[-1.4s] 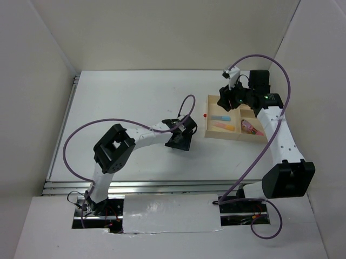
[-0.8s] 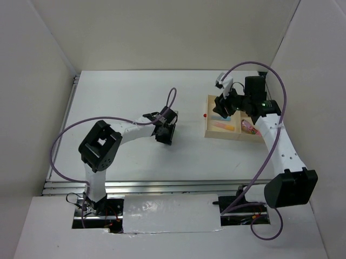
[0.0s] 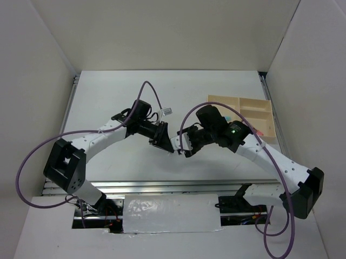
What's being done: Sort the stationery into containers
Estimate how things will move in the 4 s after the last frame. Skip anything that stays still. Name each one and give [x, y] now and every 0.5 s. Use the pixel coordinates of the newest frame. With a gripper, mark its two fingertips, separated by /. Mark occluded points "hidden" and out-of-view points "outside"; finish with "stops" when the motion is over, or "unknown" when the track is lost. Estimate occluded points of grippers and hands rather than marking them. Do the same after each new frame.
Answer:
robot's left gripper: [173, 151]/[174, 151] [173, 152]/[174, 151] [169, 149]/[176, 148] [156, 130]/[165, 127] [154, 131]/[164, 127] [152, 128]/[162, 124] [151, 128]/[161, 123] [133, 120]/[148, 120] [110, 129]/[128, 130]
robot's right gripper: [181, 148]/[177, 138] [178, 150]/[176, 146] [186, 139]/[185, 137] [228, 103]/[228, 101] [228, 105]/[228, 103] [225, 105]/[225, 103] [222, 106]/[221, 100] [214, 98]/[219, 82] [217, 130]/[231, 115]

